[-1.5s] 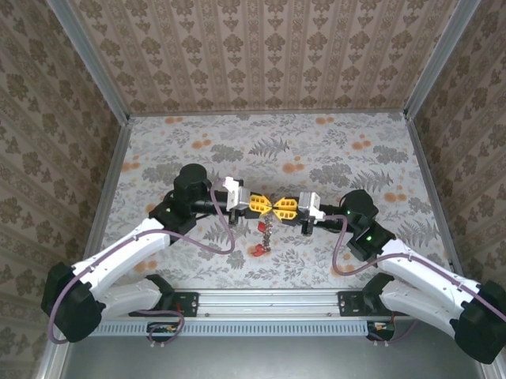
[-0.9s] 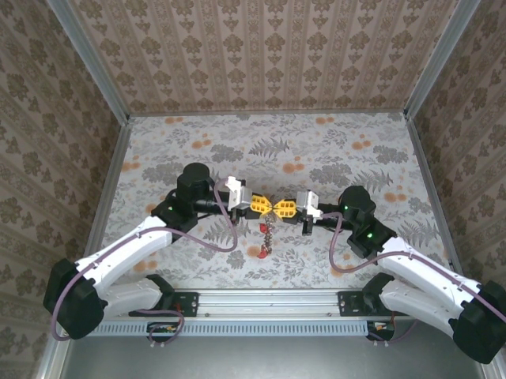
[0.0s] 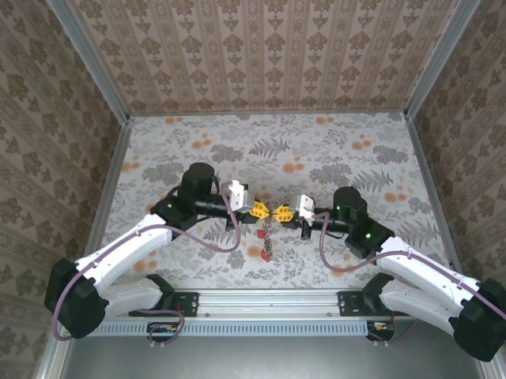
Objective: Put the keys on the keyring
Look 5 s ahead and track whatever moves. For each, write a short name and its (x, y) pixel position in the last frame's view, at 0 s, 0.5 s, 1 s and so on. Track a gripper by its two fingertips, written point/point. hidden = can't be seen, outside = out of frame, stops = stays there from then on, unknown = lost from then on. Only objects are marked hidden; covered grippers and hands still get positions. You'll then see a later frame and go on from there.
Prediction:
large metal keyring with tagged keys: (268, 231) (266, 238) (263, 245) (263, 247) (263, 248) (261, 248) (260, 247) stops
robot's left gripper: (268, 215)/(268, 215) (269, 213)/(269, 213) (269, 214)/(269, 214) (245, 189)/(249, 198) (180, 200)/(191, 195) (182, 213)/(191, 206) (185, 216)/(193, 210) (186, 217)/(194, 211) (183, 220)/(191, 213) stops
robot's right gripper: (273, 215)/(273, 214) (270, 221)/(272, 211) (269, 219)/(270, 214) (270, 221)/(270, 215) (245, 242)/(244, 237) (245, 255)/(244, 249) (240, 252)/(239, 245) (240, 256)/(239, 249) (238, 253)/(237, 245) (235, 249)/(235, 240) (235, 250)/(235, 242)

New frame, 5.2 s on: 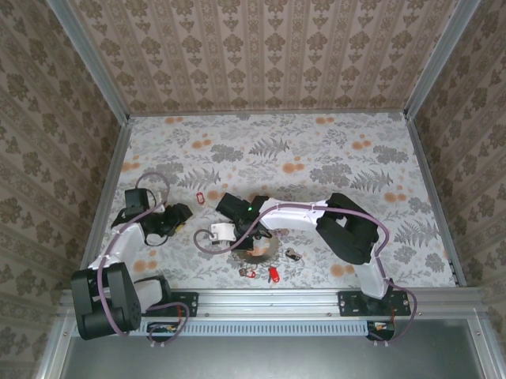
large metal keyring with tagged keys: (257, 244) (261, 243) (264, 242) (264, 242) (264, 243) (264, 243) (267, 241) (264, 237) (261, 233) stops
robot's left gripper: (184, 222)/(191, 214) (186, 222)/(193, 214) (209, 210)/(218, 210) (195, 208)/(205, 207) (190, 209)/(201, 207) (190, 210)/(200, 208) (217, 202)/(224, 209) (250, 204)/(252, 217) (258, 213)/(259, 224) stops
robot's right gripper: (234, 248)/(234, 245) (238, 246)/(238, 246) (242, 239)/(243, 239) (243, 248)/(243, 248) (243, 254)/(242, 250) (241, 253)/(241, 251) (251, 236)/(251, 235) (262, 220)/(262, 220) (266, 219)/(266, 219) stops

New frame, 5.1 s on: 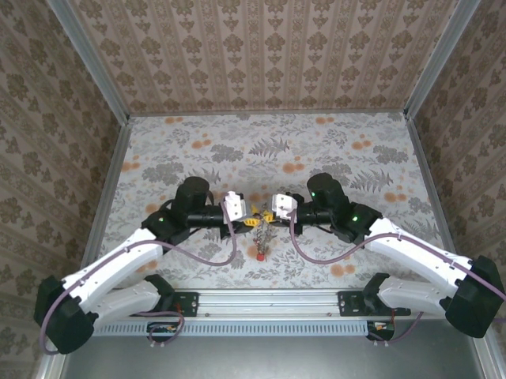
robot's left gripper: (258, 214)/(259, 221) (256, 200)/(259, 210) (258, 212)/(258, 216) (259, 218)/(259, 218) (259, 217)/(259, 217) (260, 214)/(260, 214) (260, 214)/(260, 214) (252, 214)/(253, 225) (257, 217)/(257, 226) (261, 222)/(261, 224) (263, 218)/(263, 223)

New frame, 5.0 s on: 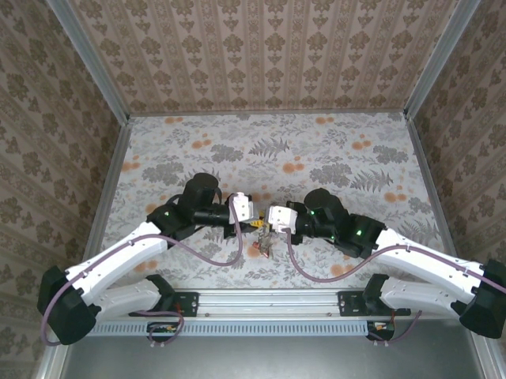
large metal keyring with tagged keys: (266, 232) (269, 231) (268, 222) (268, 222) (267, 224) (270, 227) (276, 233) (278, 235) (276, 235) (275, 235) (273, 232)
robot's left gripper: (263, 218)/(264, 223) (263, 219)/(263, 219) (261, 211)/(261, 211) (262, 208)/(262, 208) (265, 209)/(265, 209) (262, 208)/(263, 218) (256, 214)/(257, 225) (263, 213)/(263, 222) (266, 221)/(266, 221) stops
robot's right gripper: (266, 222)/(266, 221) (266, 220)/(267, 218) (270, 214)/(271, 206) (266, 214)/(267, 208) (267, 212)/(267, 211) (269, 214)/(269, 214) (276, 222)/(276, 221) (276, 222)/(277, 221) (271, 221)/(271, 220) (275, 225)/(276, 221) (273, 221)/(275, 215)

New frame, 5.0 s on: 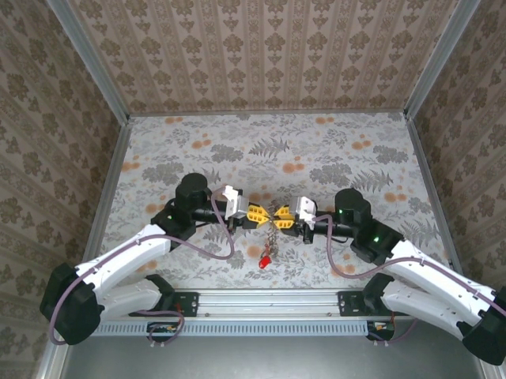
robot's left gripper: (268, 219)/(268, 219) (269, 218)/(269, 218) (270, 218)/(270, 218) (266, 213)/(265, 224) (269, 212)/(269, 222) (268, 215)/(269, 222) (268, 217)/(268, 217) (266, 215)/(266, 215) (267, 214)/(267, 214) (266, 212)/(266, 212) (262, 211)/(262, 211)
robot's right gripper: (273, 222)/(275, 216) (273, 220)/(274, 214) (271, 217)/(271, 216) (275, 217)/(275, 216) (272, 220)/(272, 219) (271, 215)/(271, 214) (271, 215)/(272, 214) (280, 217)/(283, 207) (273, 218)/(275, 211) (272, 213)/(272, 213) (277, 212)/(277, 211)

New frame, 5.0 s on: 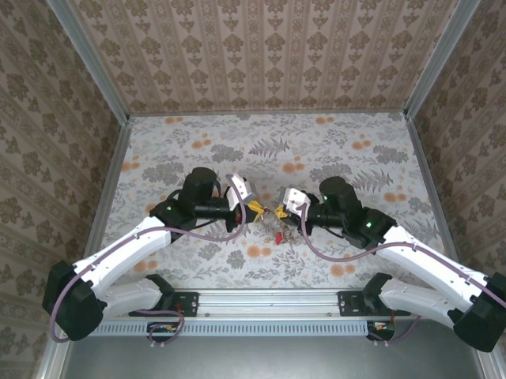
large metal keyring with tagged keys: (279, 225) (278, 233) (263, 231) (263, 231) (259, 230) (250, 228) (242, 226) (241, 227) (246, 229) (250, 232) (252, 236)
robot's left gripper: (262, 211)/(262, 211) (262, 212)/(262, 212) (247, 197)/(248, 199) (183, 205)/(193, 202) (181, 216)/(192, 210) (191, 220)/(201, 215) (219, 207)/(227, 212) (237, 210)/(240, 218) (250, 221)/(250, 222) (245, 214)/(246, 224) (247, 217)/(248, 223)
robot's right gripper: (277, 212)/(277, 211) (274, 223)/(274, 217) (272, 224)/(273, 215) (248, 238)/(246, 228) (244, 241)/(243, 231) (244, 236)/(244, 236) (247, 218)/(247, 217) (250, 211)/(250, 210) (252, 217)/(252, 217) (253, 221)/(253, 220) (252, 222)/(252, 221)

